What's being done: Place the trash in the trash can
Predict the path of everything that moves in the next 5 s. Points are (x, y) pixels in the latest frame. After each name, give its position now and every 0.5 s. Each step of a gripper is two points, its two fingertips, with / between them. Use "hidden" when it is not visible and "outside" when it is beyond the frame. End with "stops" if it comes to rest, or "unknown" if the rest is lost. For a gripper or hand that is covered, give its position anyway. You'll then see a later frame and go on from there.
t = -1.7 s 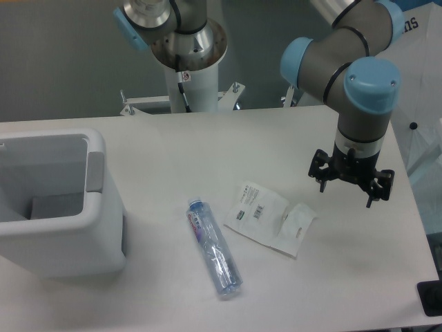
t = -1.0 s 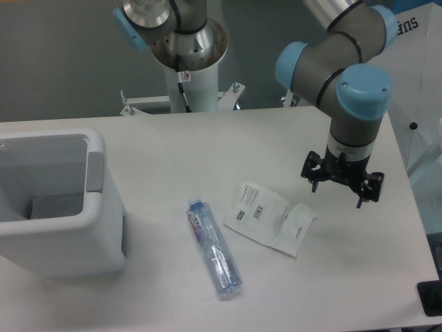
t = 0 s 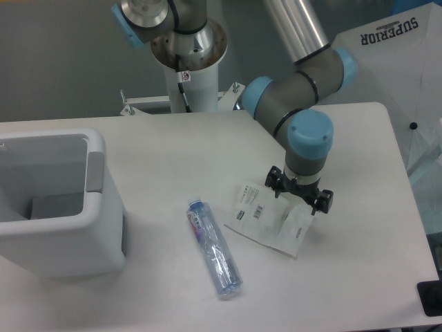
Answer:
white plastic wrapper: (270, 219) (272, 230) (274, 241) (276, 252) (288, 270) (288, 280) (240, 258) (163, 221) (94, 185) (59, 188) (49, 202)
gripper: (311, 212)/(278, 196) (314, 213)/(282, 198) (311, 219)/(293, 213) (303, 224)/(303, 224) (311, 231)/(311, 231) (328, 248)/(328, 248) (290, 231)/(290, 231) (201, 203)/(201, 203) (145, 175)/(145, 175) (95, 173)/(95, 173) (102, 172)/(68, 154)

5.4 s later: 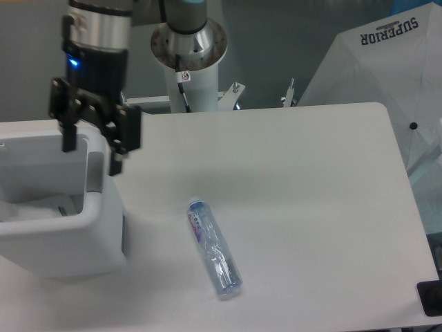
clear plastic bottle: (214, 249) (214, 249) (214, 249) (214, 248) (214, 248) (213, 248) (212, 248) (212, 248) (213, 250) (216, 255) (205, 244)
gripper: (107, 171)/(65, 148) (223, 221)/(173, 207) (244, 252)/(197, 245) (250, 261)/(208, 263) (249, 270)/(209, 276) (244, 268)/(206, 275) (238, 270)/(201, 277) (236, 270)/(204, 276) (232, 274)/(210, 279) (235, 278)/(213, 282) (231, 271)/(205, 275)

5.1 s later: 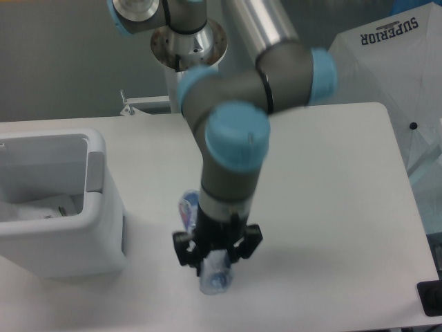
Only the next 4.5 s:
clear plastic bottle: (203, 242) (160, 214) (95, 179) (36, 170) (29, 180) (56, 204) (61, 205) stops
gripper: (228, 269)/(201, 273) (183, 239)/(148, 236) (116, 199)/(74, 185) (37, 202)/outside (9, 204)/outside (30, 201)/outside (90, 208)/(30, 178) (248, 209)/(188, 199) (323, 203)/(271, 198) (346, 194)/(300, 182)

